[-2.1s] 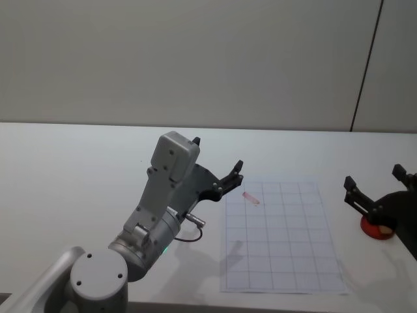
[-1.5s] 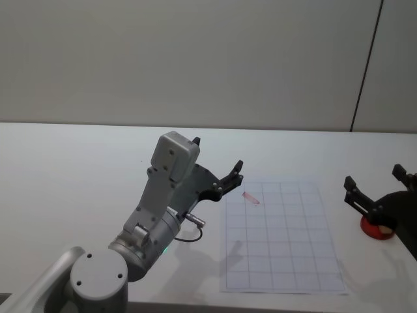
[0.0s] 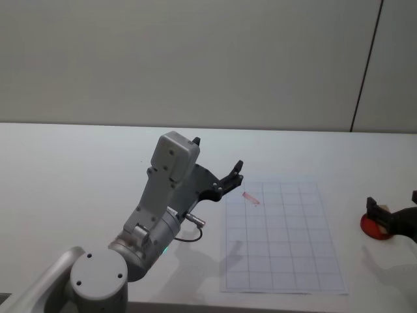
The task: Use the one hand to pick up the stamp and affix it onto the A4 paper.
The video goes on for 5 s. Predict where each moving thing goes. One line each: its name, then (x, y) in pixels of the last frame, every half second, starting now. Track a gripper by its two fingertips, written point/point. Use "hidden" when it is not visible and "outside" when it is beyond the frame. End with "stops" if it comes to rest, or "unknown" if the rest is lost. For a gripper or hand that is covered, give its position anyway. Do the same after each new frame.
wooden stamp: (385, 220) (385, 220) (385, 220) (385, 220) (385, 220) (385, 220) (385, 220) (387, 220) (390, 219) (392, 217) (393, 217)
robot's right gripper: (367, 202)/(410, 194) (376, 202)/outside (375, 205)/(415, 206) (371, 209)/(410, 212) (367, 207)/(406, 210) (365, 209)/(404, 212) (367, 212)/(403, 214) (376, 213)/(395, 215) (382, 214)/(391, 215) (384, 213)/(393, 214) (387, 210)/(396, 210)

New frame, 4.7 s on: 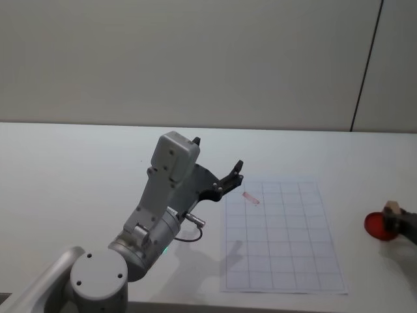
wooden stamp: (393, 216) (393, 218) (394, 220) (395, 222) (390, 218) (389, 192) (371, 183) (354, 173) (334, 166) (312, 169) (305, 176)
robot's right gripper: (385, 210)/(394, 211) (387, 211)/(396, 212) (387, 215)/(396, 216) (387, 216)/(396, 217) (383, 212)/(392, 213) (383, 188)/(392, 188) (375, 169)/(385, 168) (351, 163)/(360, 162) (328, 164)/(336, 162) (305, 167)/(312, 164) (297, 175)/(304, 172)

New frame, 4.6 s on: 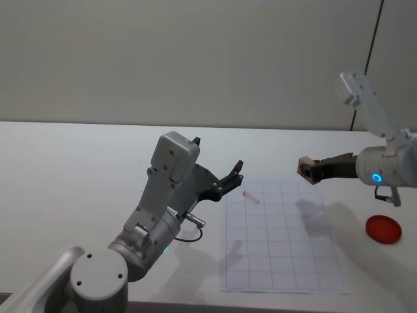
wooden stamp: (308, 170) (304, 177) (300, 181) (292, 174) (284, 178) (280, 186) (277, 195) (276, 198) (276, 199) (276, 201) (275, 203)
robot's right gripper: (302, 168)/(309, 165) (297, 176)/(304, 173) (293, 179)/(299, 176) (286, 170)/(292, 167) (277, 175)/(283, 172) (273, 185)/(279, 182) (270, 194)/(277, 191) (269, 196)/(276, 194) (270, 198)/(276, 195) (270, 199)/(276, 197) (269, 205)/(276, 202)

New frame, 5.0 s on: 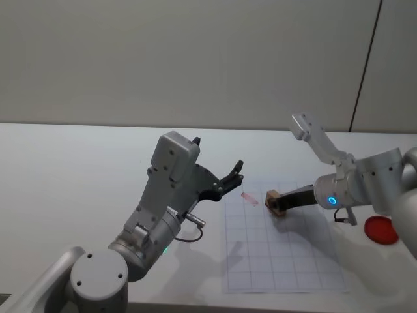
wooden stamp: (275, 203) (272, 207) (272, 202) (271, 170) (288, 158) (315, 163) (354, 170) (380, 186) (399, 202) (404, 213) (401, 219)
robot's right gripper: (269, 205)/(276, 202) (267, 209)/(273, 207) (266, 197)/(272, 195) (265, 169)/(272, 166) (283, 156)/(290, 154) (311, 162)/(318, 160) (351, 169)/(359, 167) (380, 182)/(388, 180) (394, 202)/(403, 200) (399, 212)/(407, 211) (395, 217)/(403, 216)

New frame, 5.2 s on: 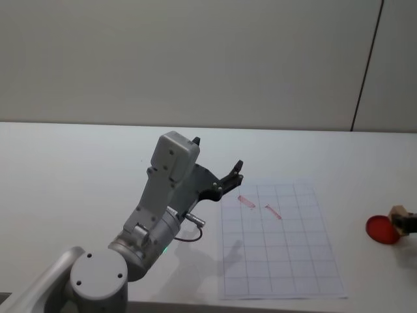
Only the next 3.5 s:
wooden stamp: (400, 221) (396, 222) (393, 221) stops
robot's right gripper: (393, 218)/(401, 217) (389, 219)/(397, 218) (385, 218)/(393, 217) (383, 218)/(391, 217) (373, 219)/(397, 215) (367, 214)/(402, 209) (365, 192)/(401, 184) (366, 165)/(404, 155)

